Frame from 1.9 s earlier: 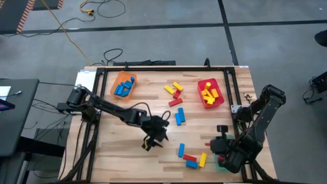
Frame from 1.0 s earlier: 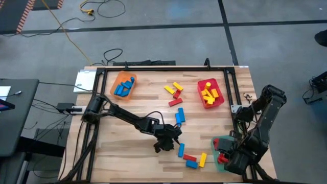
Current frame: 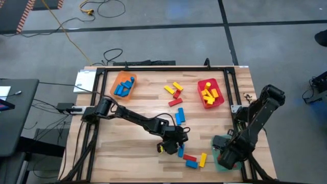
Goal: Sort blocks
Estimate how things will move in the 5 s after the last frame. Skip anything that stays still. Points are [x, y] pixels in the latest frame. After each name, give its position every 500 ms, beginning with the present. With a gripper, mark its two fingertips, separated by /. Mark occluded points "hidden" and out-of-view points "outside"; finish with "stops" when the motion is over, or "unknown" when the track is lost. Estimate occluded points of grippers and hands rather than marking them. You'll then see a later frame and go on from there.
blue block: [181, 150] [181, 150] [181, 150] [181, 150] [181, 150] hidden [149, 147] [148, 147] [149, 147] [150, 146] [150, 136]
robot's left gripper: [182, 150]/[176, 152] [180, 152]/[174, 154] [177, 150]/[170, 154] [171, 142]/[166, 147] [162, 136]/[158, 141] [157, 125]/[154, 130] [152, 130]/[149, 136] [147, 137]/[143, 143] [150, 142]/[145, 146] [148, 143]/[146, 145] [148, 133]/[146, 136]
robot's right gripper: [224, 151]/[225, 149] [223, 150]/[224, 147] [223, 152]/[226, 145] [196, 147]/[196, 139] [189, 150]/[188, 143] [182, 149]/[182, 143] [169, 142]/[169, 135] [175, 148]/[175, 141] [178, 149]/[178, 142] [179, 148]/[178, 141] [185, 144]/[184, 137]

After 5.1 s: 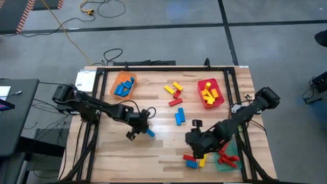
blue block: [149, 132] [142, 98] [129, 85] [127, 84] [126, 85] [126, 85] [126, 86] hidden [123, 87] stops
robot's left gripper: [147, 128]/[145, 131] [139, 96]/[139, 99] [121, 82]/[123, 84] [119, 84]/[121, 87] [119, 84]/[121, 88] [118, 82]/[123, 89] [126, 80]/[130, 88] [138, 91]/[139, 101] [143, 100]/[142, 111] [145, 110]/[143, 120] [152, 111]/[151, 120]
robot's right gripper: [187, 143]/[187, 136] [202, 142]/[203, 136] [207, 147]/[208, 141] [209, 147]/[210, 141] [209, 148]/[211, 141] [209, 147]/[211, 141] [206, 142]/[208, 136] [207, 137]/[209, 131] [209, 137]/[210, 131] [209, 137]/[210, 131] [202, 132]/[204, 126]

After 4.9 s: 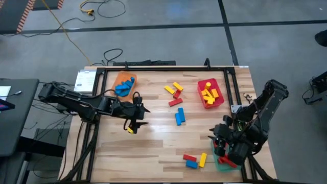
robot's left gripper: [150, 112]/[148, 122] [153, 114]/[152, 123] [156, 106]/[155, 115] [158, 102]/[157, 111] [152, 97]/[151, 107] [153, 99]/[152, 108] [153, 98]/[152, 108] [154, 101]/[152, 111] [154, 104]/[152, 113] [155, 106]/[153, 115] [156, 106]/[154, 115]
robot's right gripper: [207, 135]/[209, 129] [191, 136]/[192, 129] [197, 129]/[199, 123] [196, 129]/[198, 123] [195, 129]/[198, 123] [195, 129]/[198, 123] [195, 129]/[197, 123] [189, 124]/[192, 119] [186, 122]/[189, 117] [183, 117]/[187, 113] [183, 120]/[186, 115]

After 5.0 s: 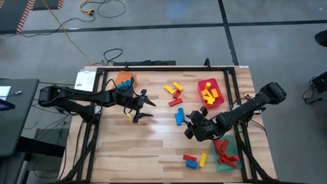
robot's left gripper: [156, 106]/[154, 115] [156, 108]/[153, 117] [155, 109]/[152, 118] [155, 109]/[152, 118] [158, 107]/[155, 116] [148, 105]/[142, 117] [152, 104]/[148, 114] [152, 103]/[148, 113] [151, 105]/[147, 115] [149, 108]/[145, 117] [154, 112]/[151, 120]
robot's right gripper: [183, 120]/[186, 115] [181, 115]/[185, 112] [178, 118]/[181, 114] [180, 115]/[184, 111] [179, 115]/[183, 111] [177, 111]/[179, 105] [180, 112]/[183, 106] [176, 117]/[179, 112] [171, 123]/[174, 118] [164, 128]/[166, 122] [177, 127]/[179, 121]

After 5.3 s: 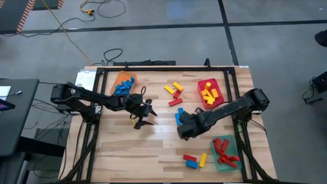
blue block: [181, 114] [181, 114] [181, 114] hidden hidden hidden hidden [171, 106] [162, 104] [157, 103] [156, 104]
robot's left gripper: [157, 116]/[154, 125] [159, 119]/[155, 128] [159, 123]/[155, 131] [159, 123]/[154, 132] [159, 123]/[154, 132] [158, 124]/[154, 132] [160, 117]/[157, 125] [160, 110]/[157, 117] [159, 107]/[155, 115] [162, 103]/[158, 113] [163, 104]/[160, 114]
robot's right gripper: [186, 125]/[190, 120] [182, 126]/[186, 122] [179, 114]/[183, 111] [175, 113]/[180, 109] [178, 111]/[183, 107] [177, 110]/[183, 106] [177, 110]/[179, 108] [166, 104]/[169, 101] [156, 102]/[158, 97] [152, 105]/[154, 100] [152, 105]/[154, 100]

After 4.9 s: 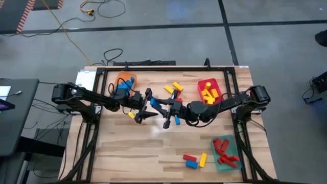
blue block: [156, 104] [155, 105] [157, 107] [156, 106] [146, 93] [135, 80] [132, 80] [130, 81] [131, 82] hidden hidden
robot's left gripper: [162, 103]/[159, 114] [165, 108]/[162, 115] [165, 112]/[163, 116] [160, 109]/[159, 114] [147, 91]/[148, 95] [128, 81]/[130, 83] [124, 82]/[127, 84] [123, 81]/[128, 86] [130, 84]/[134, 89] [136, 89]/[139, 95] [142, 90]/[145, 97]
robot's right gripper: [152, 105]/[154, 100] [152, 106]/[154, 101] [153, 109]/[154, 104] [162, 111]/[164, 107] [167, 113]/[169, 109] [177, 114]/[179, 110] [180, 109]/[182, 103] [174, 106]/[174, 98] [174, 104]/[174, 98] [175, 104]/[175, 98] [176, 107]/[176, 102]

